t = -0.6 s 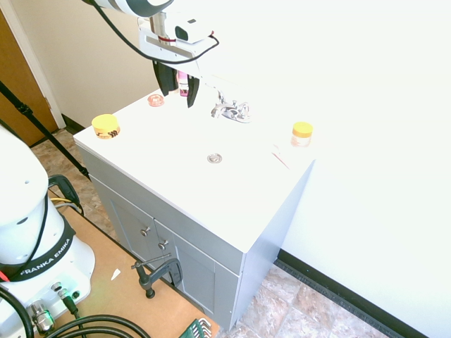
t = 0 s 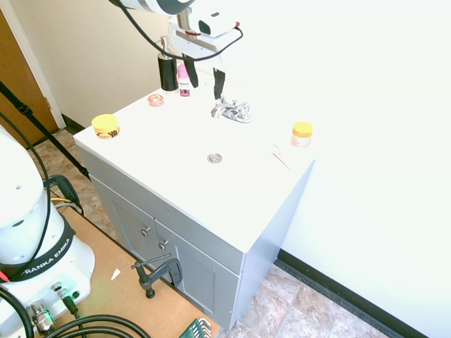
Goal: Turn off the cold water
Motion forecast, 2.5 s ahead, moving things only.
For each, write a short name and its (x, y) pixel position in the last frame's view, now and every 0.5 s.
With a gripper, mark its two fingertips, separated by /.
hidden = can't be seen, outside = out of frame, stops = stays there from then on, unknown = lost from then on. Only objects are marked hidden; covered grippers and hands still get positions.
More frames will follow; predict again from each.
gripper: (217, 91)/(198, 78) (244, 103)/(227, 91) (256, 109)/(240, 98) (263, 115)/(247, 104) (272, 113)/(256, 102) (272, 107)/(255, 96)

